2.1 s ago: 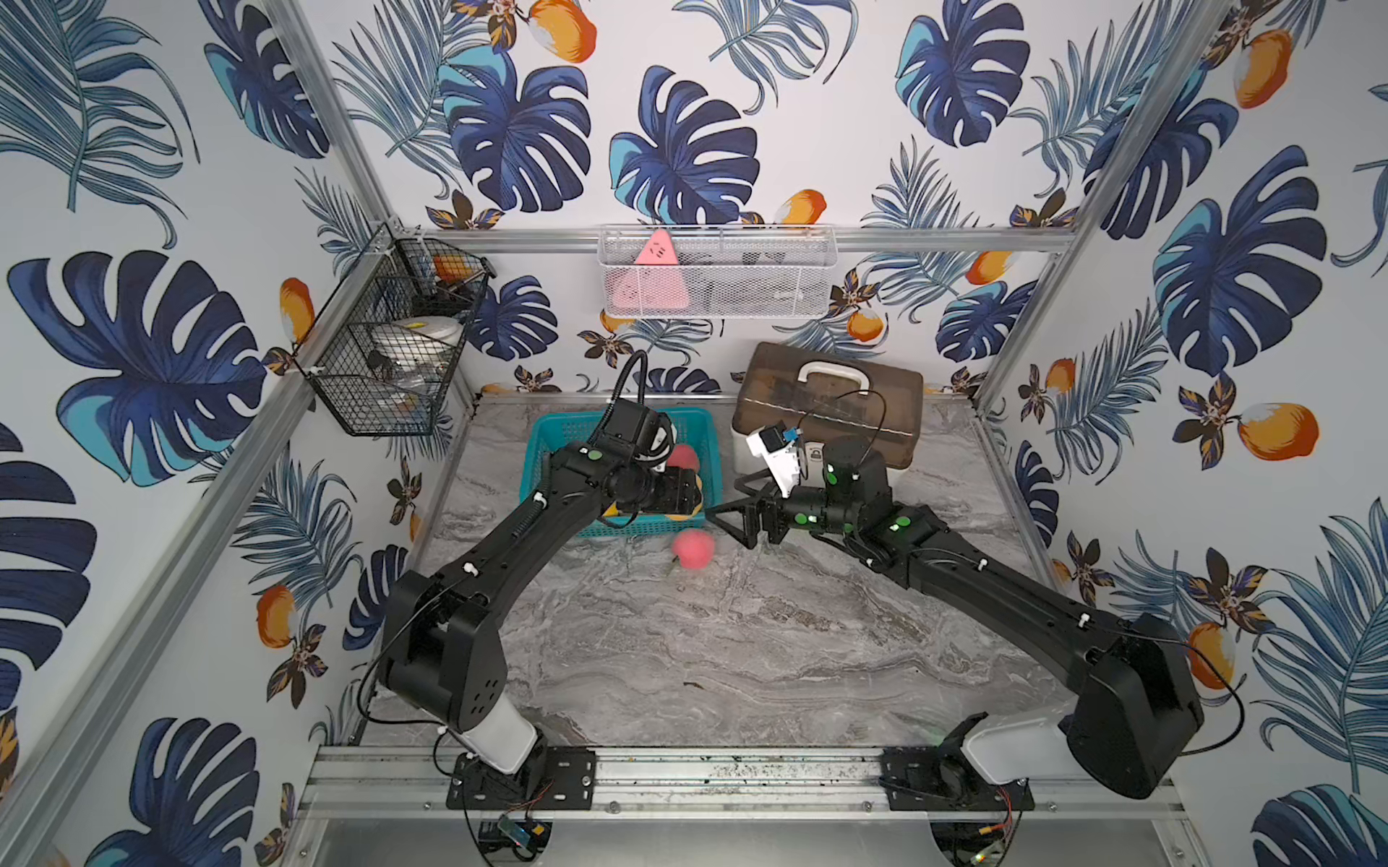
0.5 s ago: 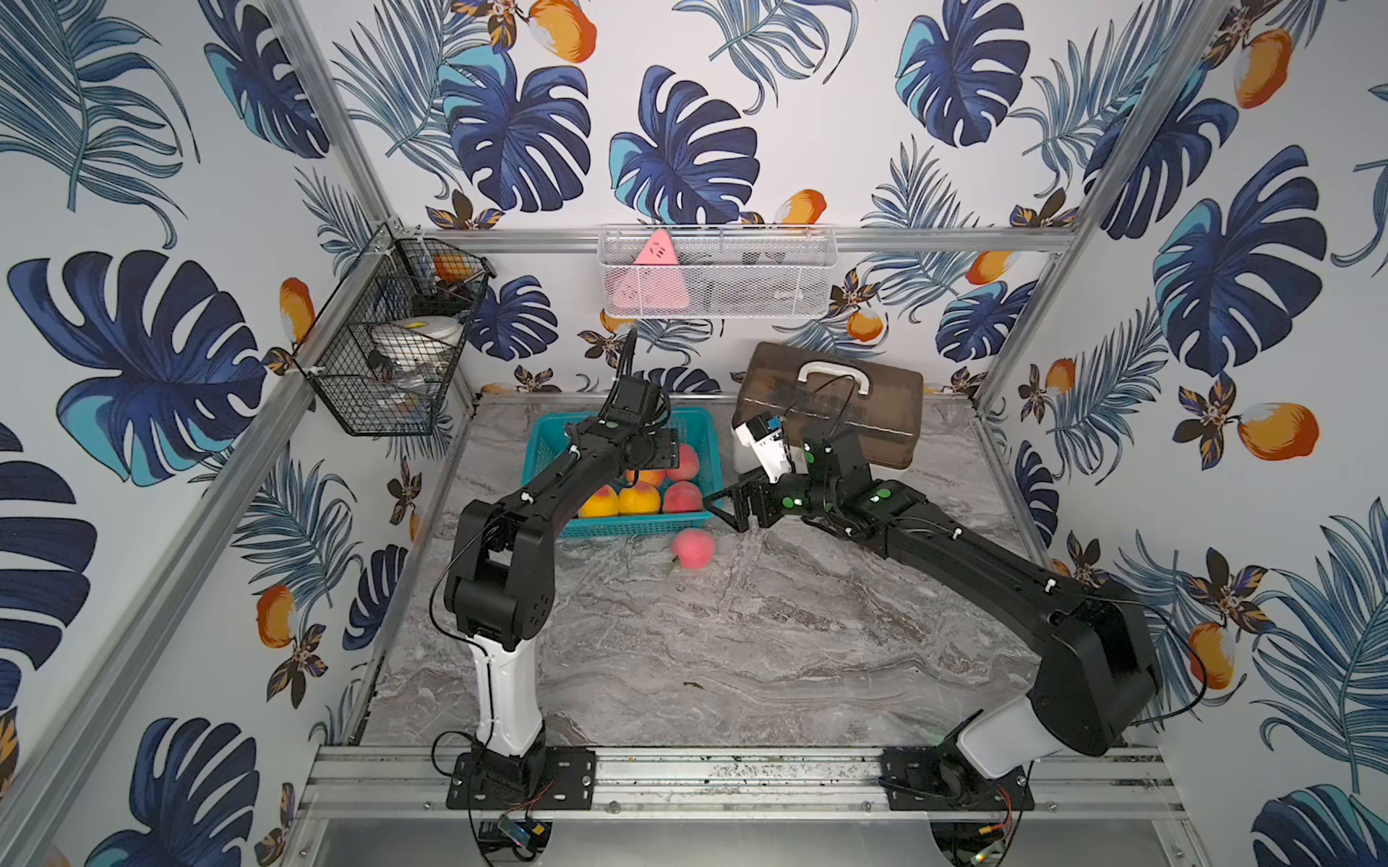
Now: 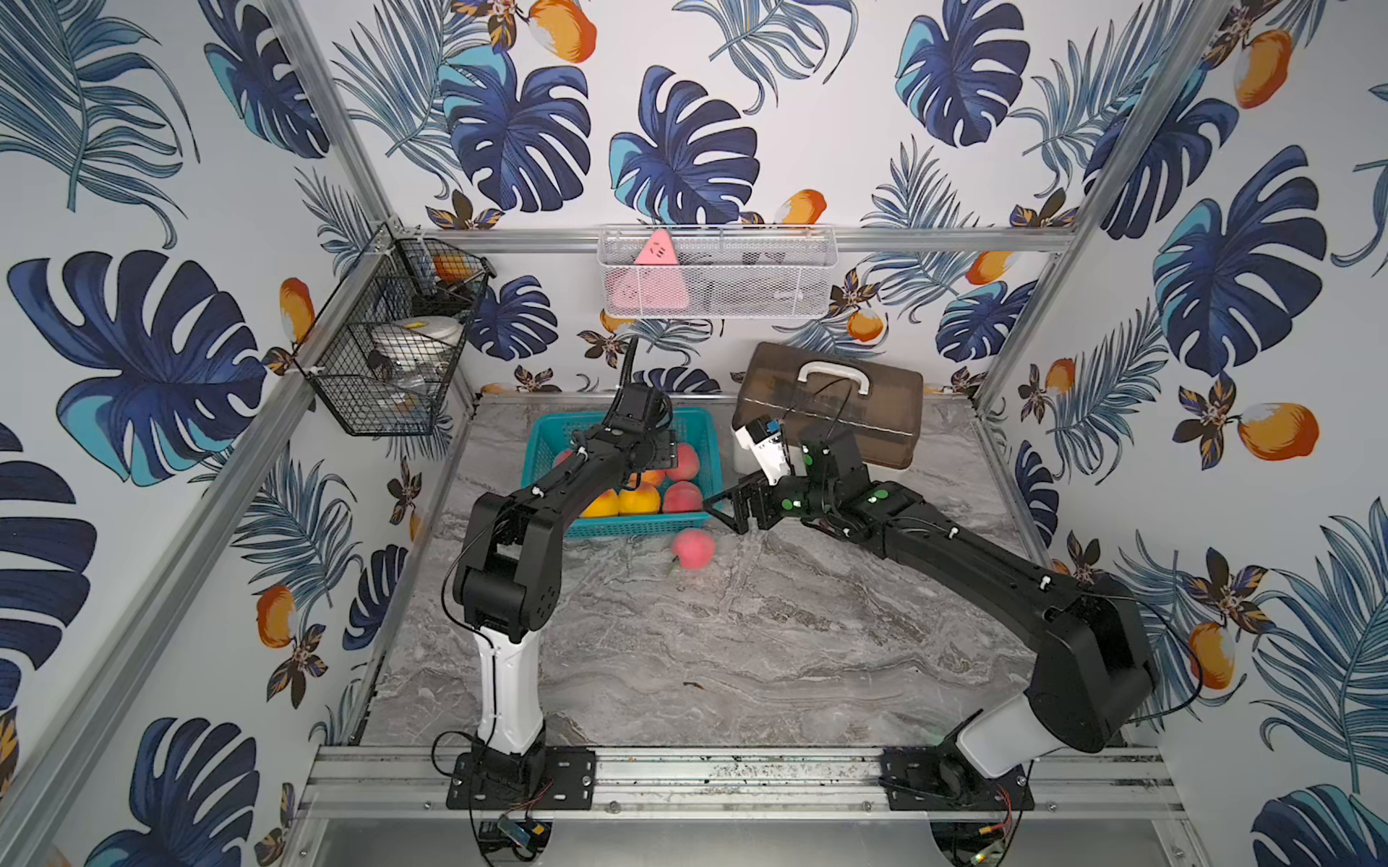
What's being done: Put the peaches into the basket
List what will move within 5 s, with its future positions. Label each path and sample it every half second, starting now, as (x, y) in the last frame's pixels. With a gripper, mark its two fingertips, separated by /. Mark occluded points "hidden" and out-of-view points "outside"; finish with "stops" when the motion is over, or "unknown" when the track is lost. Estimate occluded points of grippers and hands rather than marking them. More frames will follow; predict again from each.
robot's left gripper: (632, 451)/(669, 449) (632, 445)/(669, 443) (631, 449)/(675, 446) (622, 446)/(673, 442) (621, 478)/(674, 476) (626, 526)/(678, 527) (616, 550)/(668, 553) (613, 543)/(665, 547) stops
robot's right gripper: (705, 505)/(739, 484) (705, 505)/(739, 485) (707, 505)/(742, 484) (717, 506)/(755, 489) (725, 543)/(765, 533) (708, 570)/(747, 556) (695, 575)/(732, 562) (687, 564)/(723, 553) (681, 559)/(716, 550) (681, 556)/(710, 550) (692, 562)/(719, 556)

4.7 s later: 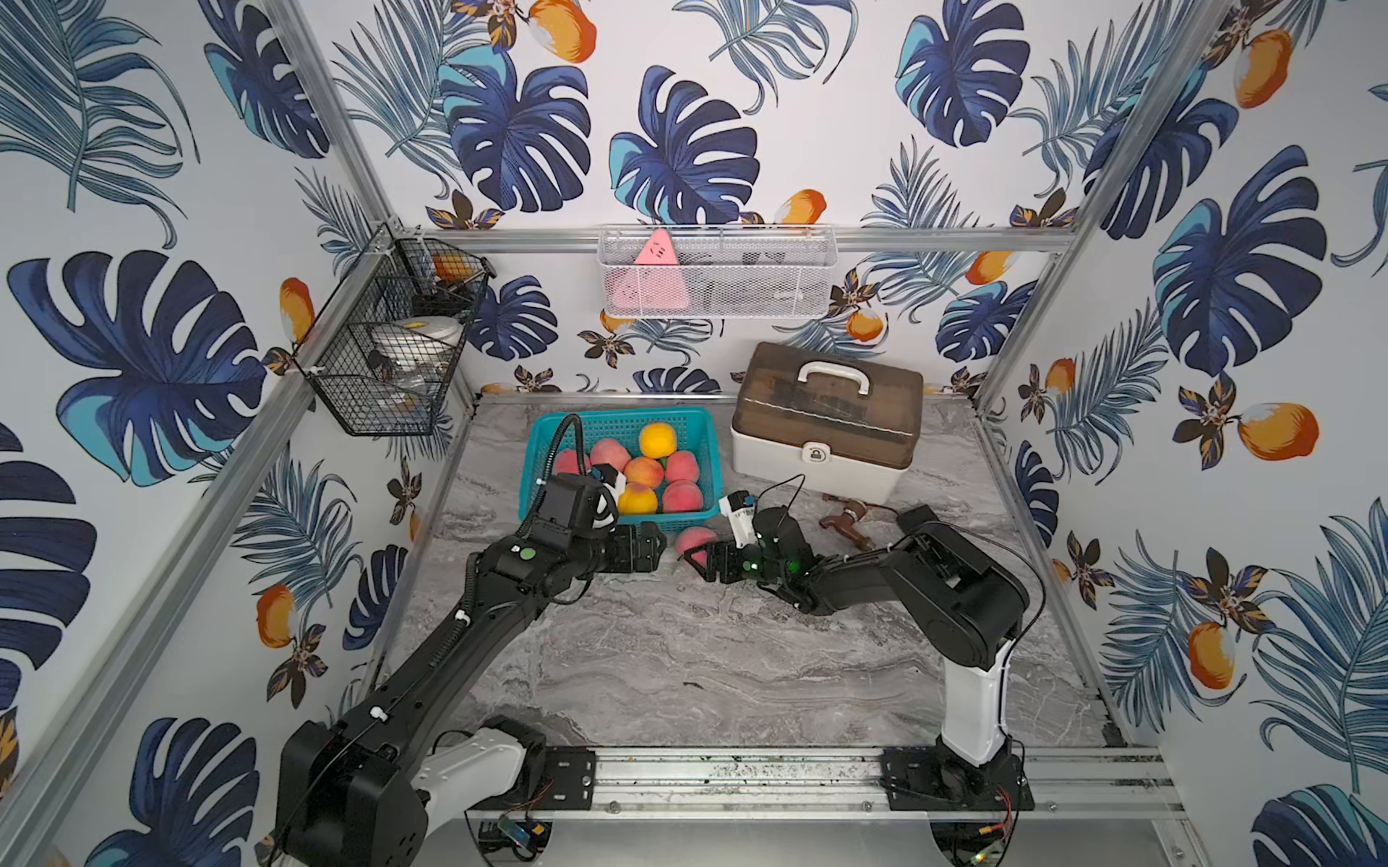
pink peach: (698, 548) (714, 561) (718, 555) (702, 573) (662, 605) (625, 633) (627, 632) (628, 631) (625, 632) (629, 631) (635, 621)
robot's left gripper: (615, 542)/(666, 542) (620, 539)/(671, 540) (649, 529)/(695, 529) (685, 534)/(729, 539) (687, 547)/(732, 551) (633, 573)/(686, 580) (609, 601)/(664, 605) (606, 608)/(661, 611) (603, 622)/(659, 625) (609, 624)/(655, 627) (616, 614)/(656, 617)
robot's right gripper: (686, 555)/(713, 550) (701, 570)/(728, 562) (710, 575)/(737, 555) (713, 572)/(743, 540) (718, 575)/(751, 542) (723, 586)/(758, 555) (721, 588)/(757, 557) (728, 581)/(762, 551) (729, 574)/(763, 544) (731, 572)/(766, 541) (735, 564)/(772, 535)

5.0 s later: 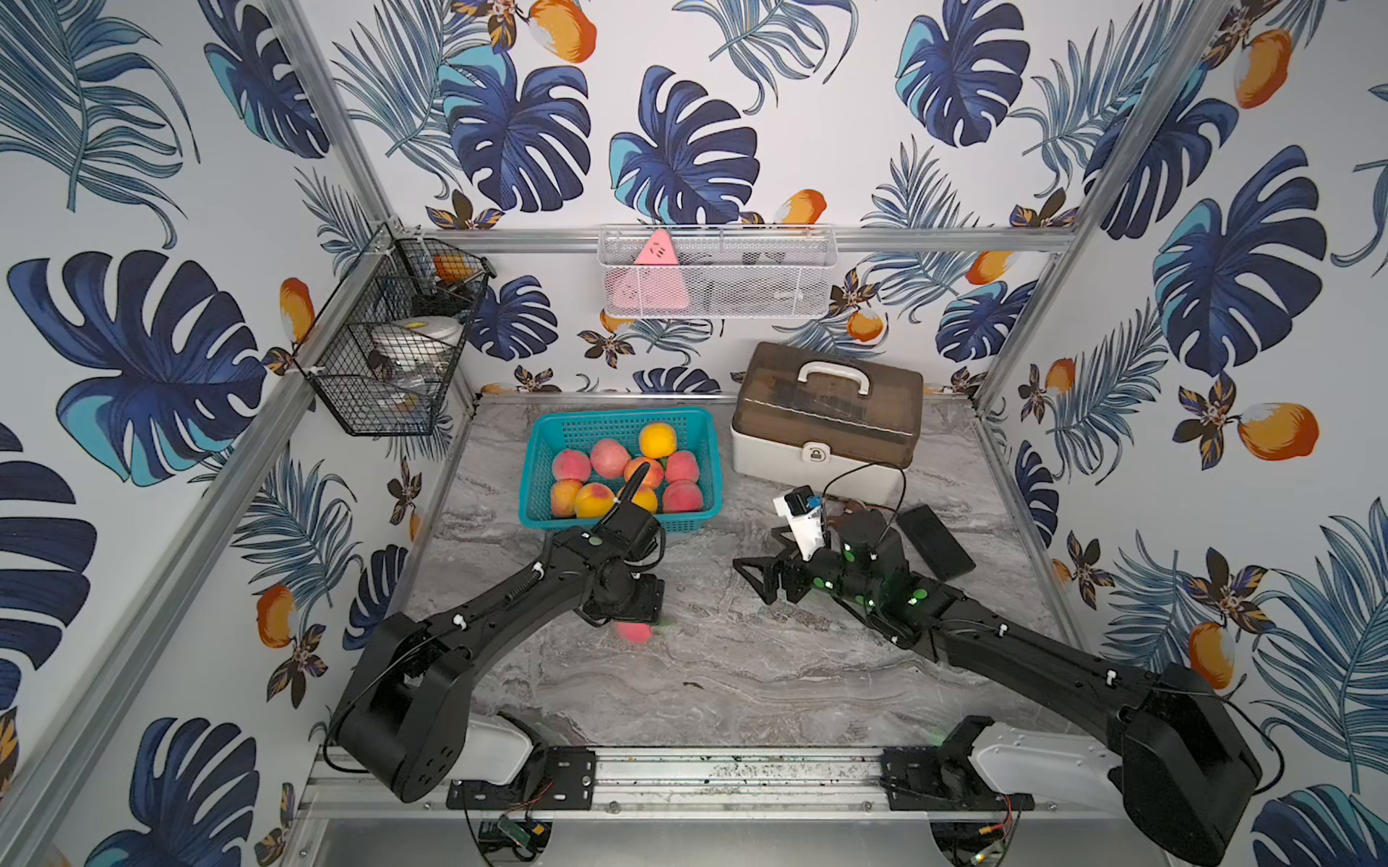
pink peach: (635, 620) (657, 560) (662, 514) (642, 476) (632, 465) (626, 460) (623, 460) (617, 460) (612, 460) hidden (609, 460)
robot's left gripper: (617, 611)/(657, 614) (640, 554)/(680, 558) (644, 501)/(683, 504) (619, 469)/(656, 468) (612, 451)/(649, 451) (601, 450)/(637, 451) (596, 456)/(631, 458) (590, 454)/(635, 456) (589, 434)/(644, 437) (573, 466)/(633, 463) (540, 515)/(602, 508)
robot's right gripper: (735, 562)/(772, 533) (742, 528)/(784, 505) (747, 497)/(789, 476) (749, 494)/(789, 476) (747, 501)/(786, 484) (743, 503)/(779, 490) (743, 503)/(780, 490) (753, 497)/(790, 484) (785, 492)/(833, 483) (822, 503)/(877, 503) (874, 516)/(936, 527)

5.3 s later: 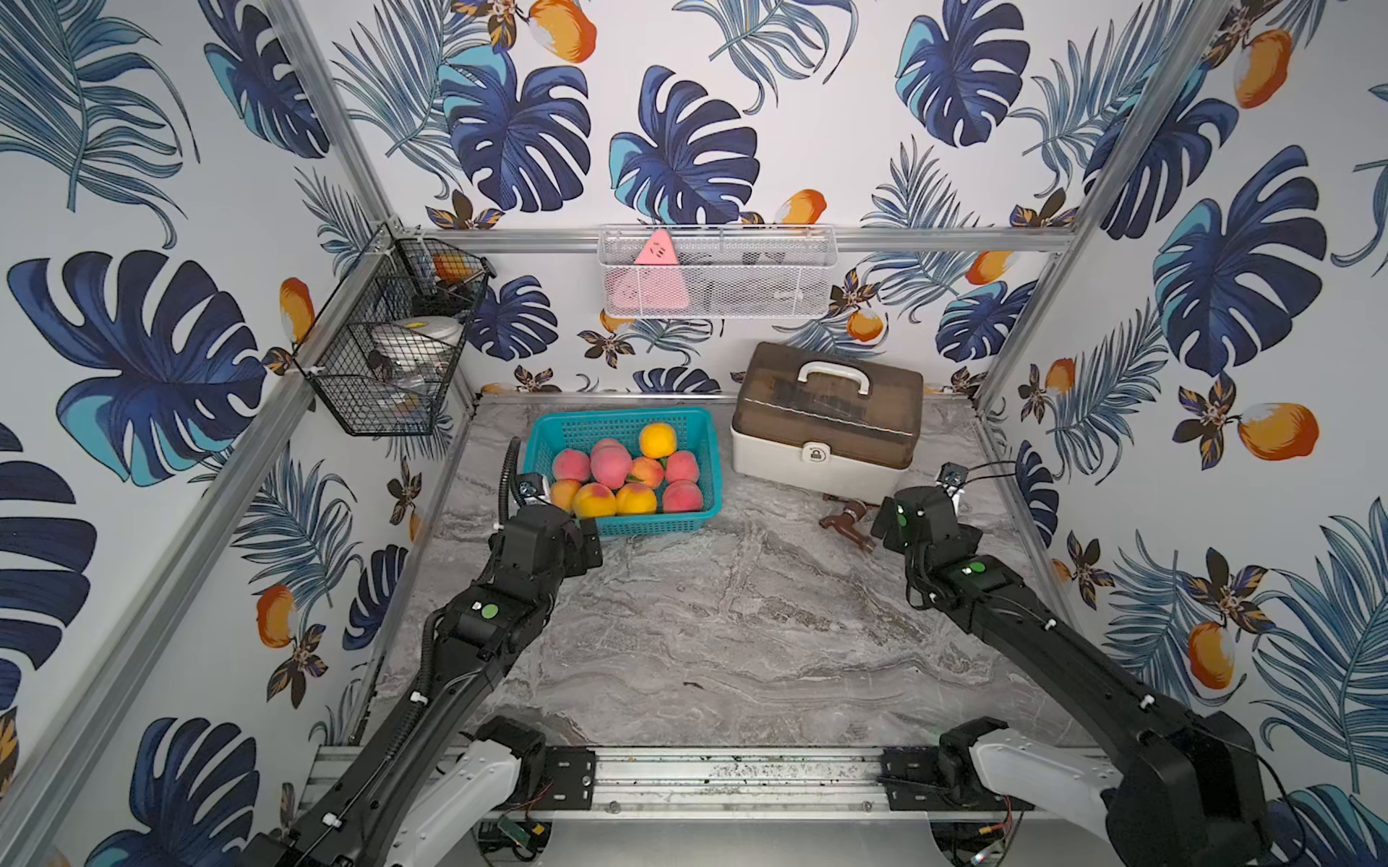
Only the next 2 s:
robot's left gripper: (525, 533)/(587, 523) (547, 531)/(606, 529) stops
robot's right gripper: (895, 506)/(954, 528) (876, 545)/(933, 549) (871, 534)/(923, 537) (878, 523)/(930, 529) (878, 514)/(930, 522)

